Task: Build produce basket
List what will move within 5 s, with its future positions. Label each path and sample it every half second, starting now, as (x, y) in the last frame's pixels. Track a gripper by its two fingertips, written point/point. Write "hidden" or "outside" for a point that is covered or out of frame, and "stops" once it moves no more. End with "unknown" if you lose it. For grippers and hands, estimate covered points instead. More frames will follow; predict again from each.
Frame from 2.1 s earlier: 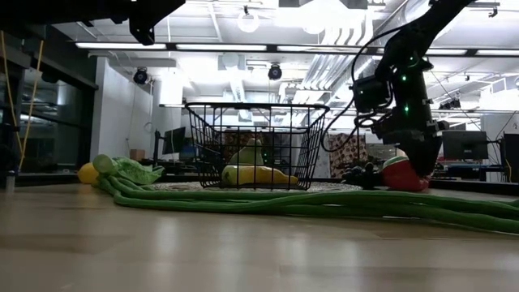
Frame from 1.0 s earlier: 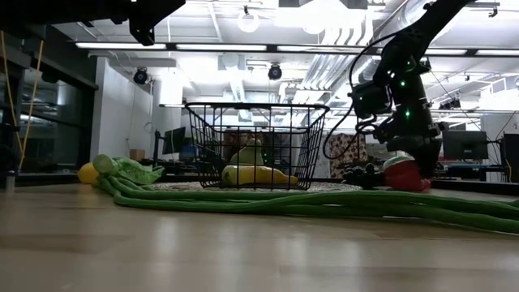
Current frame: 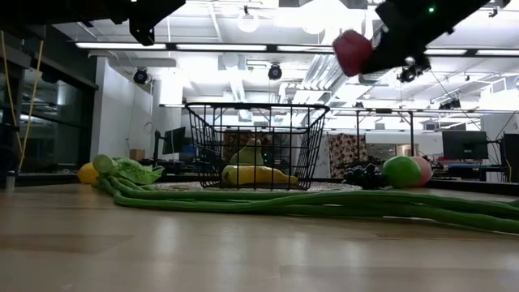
red bell pepper: (354, 53) (324, 56) (293, 59) (266, 83) (240, 122) (234, 136) (235, 148) (237, 161) (237, 167) stops
yellow banana: (259, 175) (259, 175) (259, 175) (259, 175) (259, 175) (259, 175) (261, 175) (280, 176) (289, 176) stops
robot's left gripper: outside (187, 7)/outside (187, 6)/outside (187, 7)/outside (187, 8)/outside (187, 8)/outside (187, 10)/outside (187, 15)/outside stops
robot's right gripper: (360, 71)/(360, 71) (337, 68)/(337, 69) (313, 67)/(313, 67) (282, 101)/(282, 101) (255, 137)/(255, 137) (254, 140)/(255, 140) (256, 129)/(261, 128) (278, 89)/(283, 90) (304, 45)/(308, 54) stops

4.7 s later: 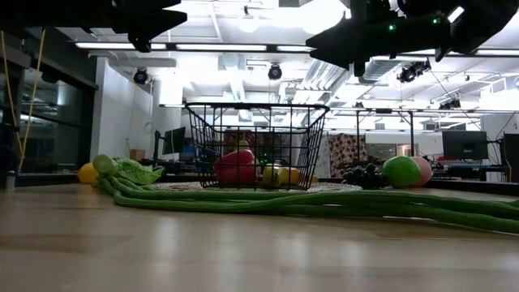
green leafy lettuce: (128, 170) (128, 170) (128, 170) (128, 170) (128, 170) (128, 170) (128, 170) (129, 171) (128, 171) (136, 167) (151, 109)
robot's left gripper: (187, 16)/(182, 1) (187, 16)/(182, 1) (176, 65)/(183, 56) (131, 127)/(141, 128) (122, 143)/(137, 148) (104, 148)/(128, 152) (102, 159)/(127, 162) (105, 162)/(130, 164) (103, 170)/(128, 173) (113, 166)/(122, 167) (133, 105)/(139, 105)

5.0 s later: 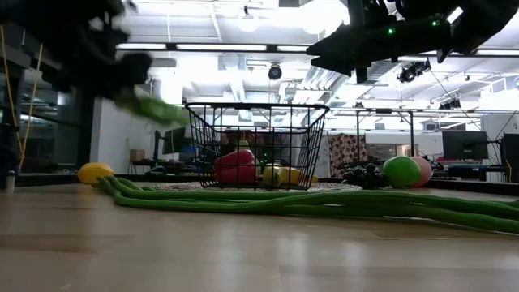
green leafy lettuce: (151, 109) (221, 39) (237, 67) (237, 81) (226, 85) (230, 86) (247, 131) (250, 139) stops
robot's left gripper: (133, 105)/(139, 105) (190, 39)/(195, 35) (224, 78)/(230, 74) (207, 80)/(214, 78) (208, 96)/(215, 93) (209, 97)/(217, 94) (213, 105)/(229, 99) (212, 99)/(230, 93) (212, 49)/(227, 44) (177, 2)/outside (162, 15)/outside

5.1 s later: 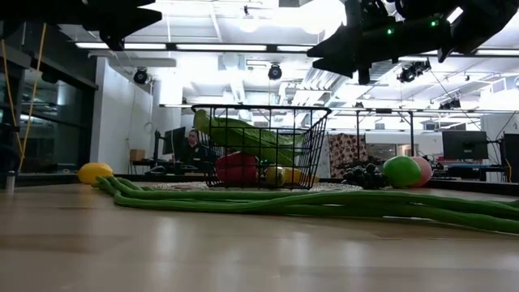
round green fruit: (401, 172) (401, 172) (401, 172) (401, 172) (401, 172) (402, 172) (402, 173) (390, 153) (349, 89) (307, 61) (294, 72)
pink peach: (416, 171) (416, 171) (416, 171) (416, 171) (416, 171) (416, 171) (417, 171) (413, 171) (410, 171) (408, 171) (405, 172)
robot's right gripper: (308, 54)/(312, 64) (336, 105)/(349, 108) (346, 115)/(359, 116) (359, 129)/(387, 127) (375, 137)/(406, 134) (382, 165)/(413, 160) (384, 172)/(415, 165) (380, 161)/(405, 156) (342, 72)/(360, 82) (303, 33)/(313, 54) (296, 55)/(303, 74)

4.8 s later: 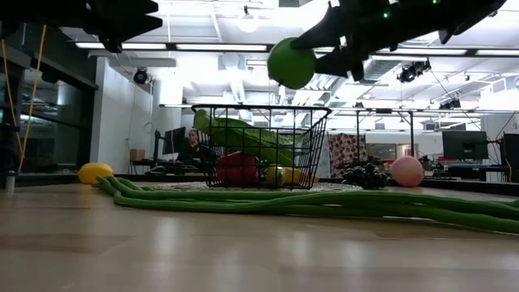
round green fruit: (291, 63) (299, 85) (303, 95) (300, 91) (295, 106) (291, 137) (288, 156) stops
robot's right gripper: (294, 47)/(303, 66) (299, 72)/(309, 86) (302, 80)/(311, 93) (301, 81)/(310, 94) (298, 71)/(307, 90) (293, 56)/(303, 77) (292, 54)/(303, 76) (316, 79)/(343, 87) (372, 141)/(404, 144) (384, 148)/(417, 150) (385, 159)/(416, 157)

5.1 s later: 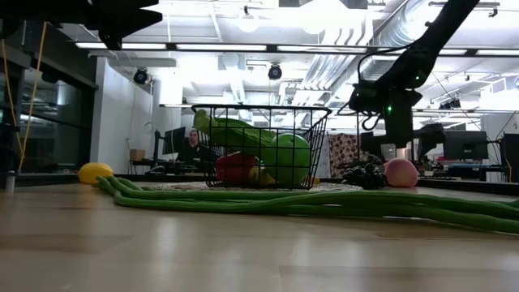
pink peach: (401, 173) (401, 173) (395, 151) (379, 128) (350, 100) (321, 72) (298, 98) (285, 99) (289, 109) (289, 124) (292, 140)
robot's left gripper: (163, 16)/(160, 1) (163, 16)/(160, 1) (163, 16)/(160, 1) (163, 16)/(160, 1) (161, 0)/outside stops
robot's right gripper: (385, 161)/(416, 159) (386, 167)/(415, 164) (391, 166)/(407, 162) (367, 113)/(382, 110) (335, 54)/(342, 63) (328, 43)/(331, 56) (294, 95)/(301, 98) (284, 88)/(289, 90) (286, 98)/(294, 101) (283, 108)/(291, 111) (285, 64)/(292, 77)

